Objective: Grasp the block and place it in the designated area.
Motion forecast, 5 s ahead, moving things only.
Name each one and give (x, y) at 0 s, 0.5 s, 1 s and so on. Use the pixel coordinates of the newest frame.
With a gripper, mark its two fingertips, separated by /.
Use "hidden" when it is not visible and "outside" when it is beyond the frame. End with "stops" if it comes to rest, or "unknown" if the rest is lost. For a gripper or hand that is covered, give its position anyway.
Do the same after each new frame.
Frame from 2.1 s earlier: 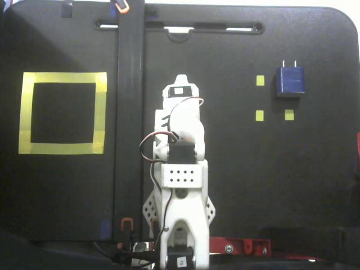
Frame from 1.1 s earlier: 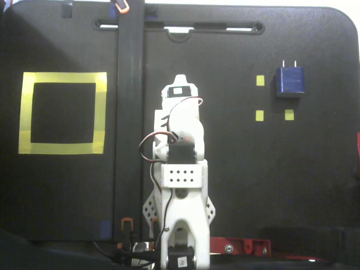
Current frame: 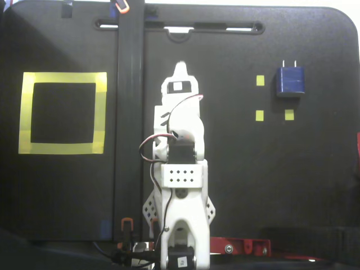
gripper: (181, 64)/(181, 64) (183, 24)/(183, 24) (185, 22)/(185, 22) (244, 37)/(244, 37) (286, 63)/(286, 63) (291, 53)/(291, 53) (315, 23)/(315, 23) (311, 46)/(311, 46) (309, 66)/(309, 66) (312, 66)/(312, 66) (316, 67)/(316, 67)

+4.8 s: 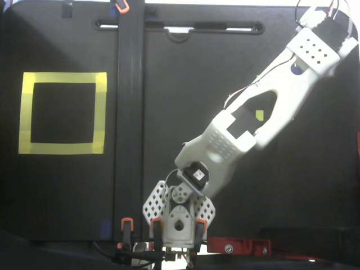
gripper: (314, 67)/(314, 67) (319, 59)/(319, 59) (311, 60)/(311, 60) (311, 64)/(295, 65) (315, 64)/(267, 67) (313, 69)/(267, 72) (309, 77)/(266, 79) (306, 82)/(264, 84) (308, 81)/(273, 83) (307, 82)/(282, 83) (305, 84)/(280, 85)

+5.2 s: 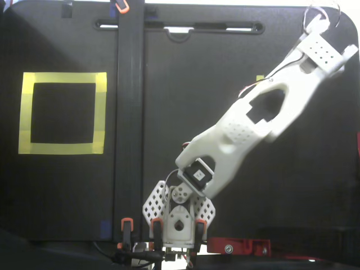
blue plug charger: hidden hidden hidden hidden hidden (116, 58) (77, 83) (72, 93) (69, 103) (73, 111) (74, 113)
gripper: (308, 80)/(282, 80) (308, 70)/(279, 70) (299, 63)/(271, 62) (254, 50)/(227, 48) (187, 43)/(159, 41) (128, 59)/(100, 59) (89, 81)/(60, 82) (85, 87)/(57, 89) (83, 100)/(57, 103) (88, 109)/(63, 113) (90, 112)/(66, 116)

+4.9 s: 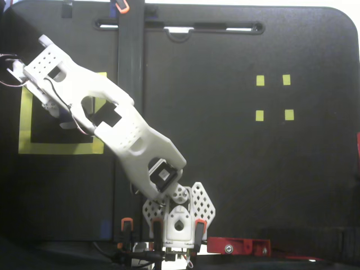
gripper: (90, 112)/(66, 116) (90, 111)/(66, 115) (91, 108)/(53, 114) (91, 108)/(50, 116) (88, 98)/(44, 104) (87, 90)/(37, 97) (88, 90)/(47, 95) (89, 90)/(88, 90) (87, 90)/(87, 90) (88, 84)/(88, 84) (98, 72)/(98, 72)

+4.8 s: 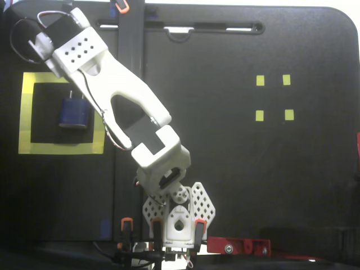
gripper: (90, 81)/(90, 81) (135, 51)/(135, 51) (179, 44)/(179, 44) (186, 35)/(186, 35) (187, 33)/(187, 33) (188, 46)/(188, 46) (185, 72)/(185, 72) (184, 78)/(184, 78) stops

